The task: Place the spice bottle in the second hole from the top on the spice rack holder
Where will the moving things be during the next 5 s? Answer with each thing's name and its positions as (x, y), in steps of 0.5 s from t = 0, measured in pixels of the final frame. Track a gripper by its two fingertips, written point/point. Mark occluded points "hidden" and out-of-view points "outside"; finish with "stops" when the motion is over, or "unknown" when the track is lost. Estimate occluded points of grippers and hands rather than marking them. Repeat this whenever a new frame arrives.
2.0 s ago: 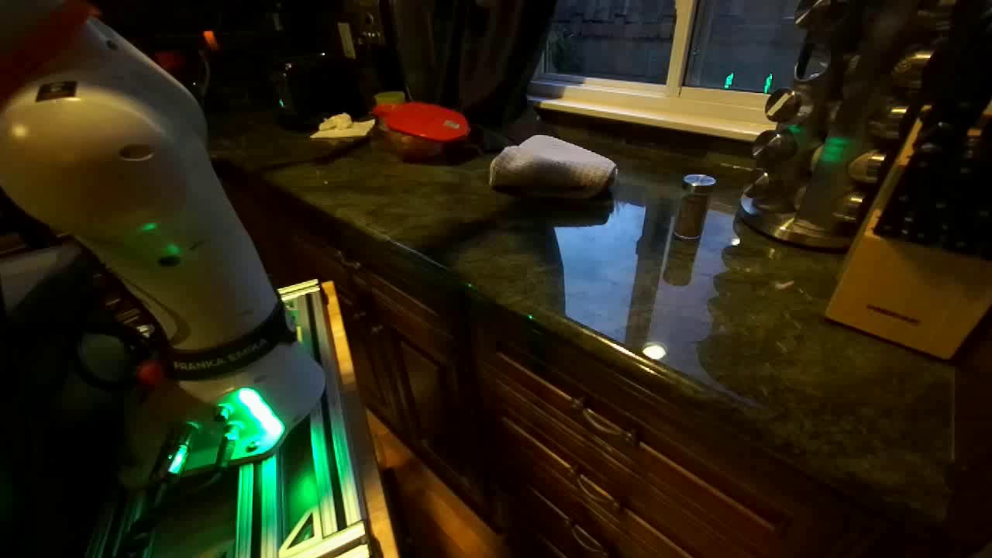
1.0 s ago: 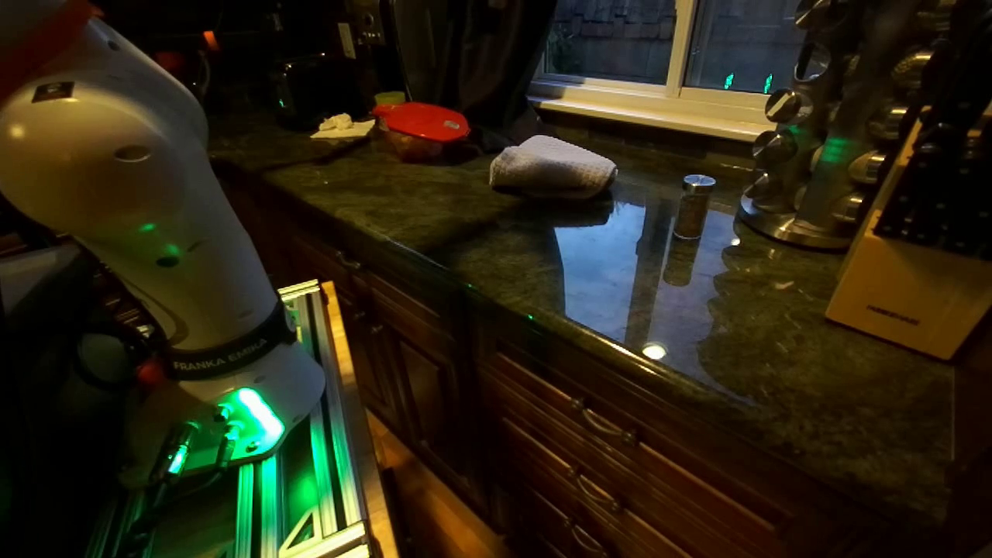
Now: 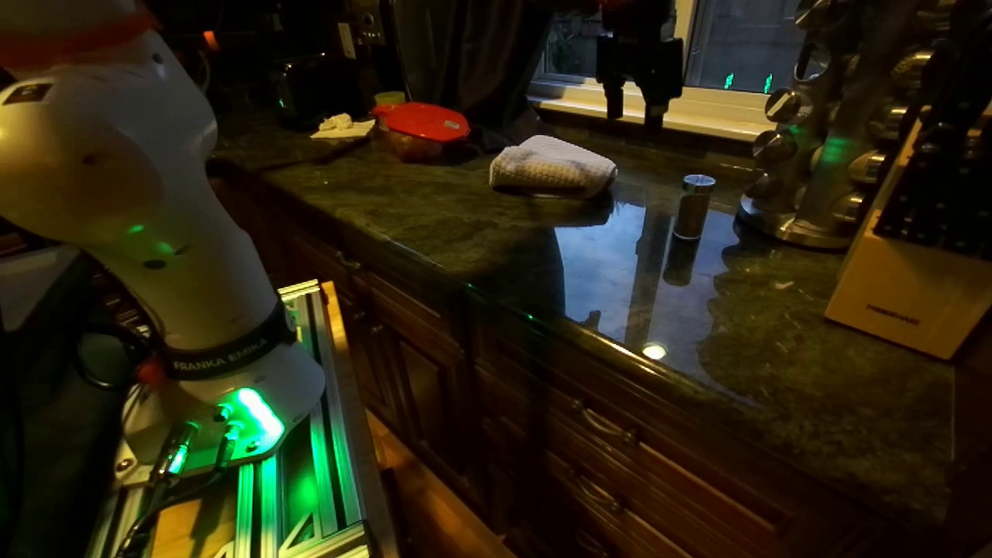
spice bottle with silver cap: (693, 208) (693, 208) (693, 208) (693, 208) (693, 208) (693, 208) (693, 208) (693, 208) (688, 182) (694, 118) (717, 56)
gripper: (654, 134)/(617, 119) (685, 176)/(654, 156) (699, 172)/(668, 153) (704, 175)/(673, 156) (703, 185)/(674, 166) (711, 189)/(683, 170) (710, 198)/(684, 178) (698, 206)/(683, 193) (690, 187)/(674, 177) (697, 118)/(678, 110) (719, 56)/(698, 47)

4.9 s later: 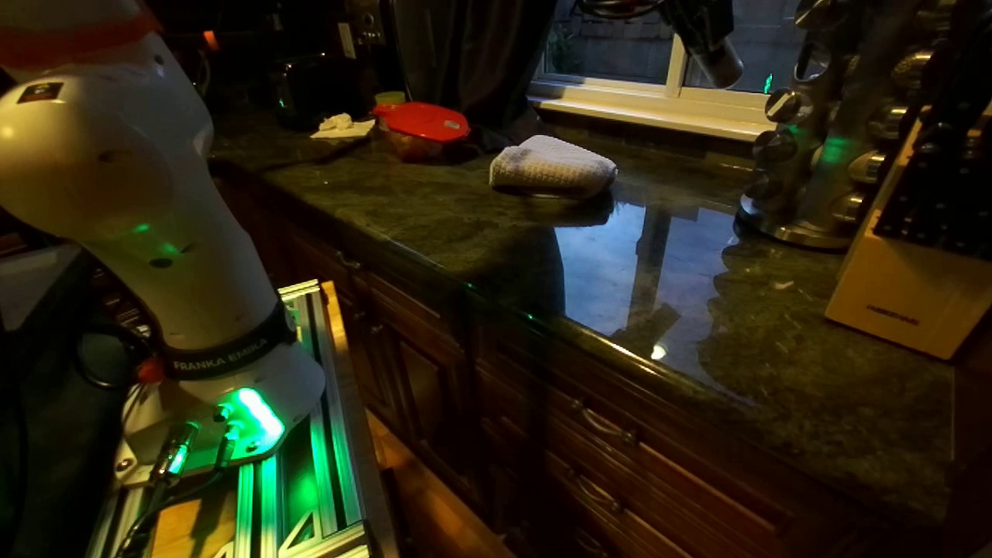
spice bottle with silver cap: (715, 56) (734, 57) (750, 48) (786, 48) (773, 50) (776, 50) (779, 51) (783, 51) (788, 53) (792, 55) (796, 56)
gripper: (716, 60)/(696, 52) (729, 65)/(709, 55) (747, 56)/(724, 47) (780, 55)/(755, 45) (767, 58)/(743, 48) (771, 62)/(747, 51) (772, 61)/(747, 51) (776, 61)/(751, 52) (779, 64)/(753, 56) (786, 64)/(760, 57) (789, 65)/(762, 59)

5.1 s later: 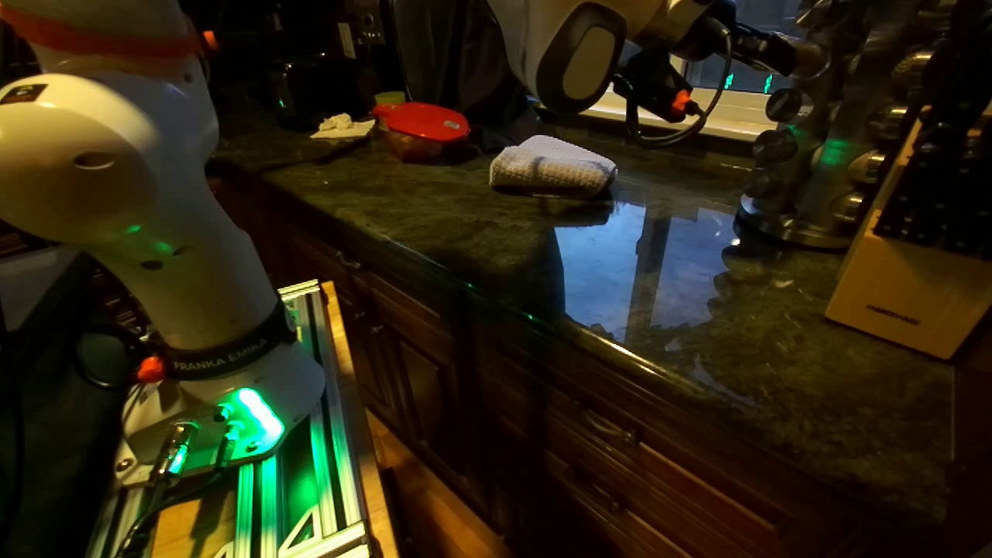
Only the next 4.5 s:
spice bottle with silver cap: (797, 56) (801, 57) (804, 59) (812, 60) stops
gripper: (789, 65)/(762, 59) (791, 67)/(764, 62) (801, 69)/(773, 64) (812, 69)/(783, 65) (823, 70)/(794, 65) (840, 67)/(783, 62) (800, 99)/(747, 90) (752, 159)/(701, 143) (683, 105)/(636, 97) (568, 3)/(530, 4)

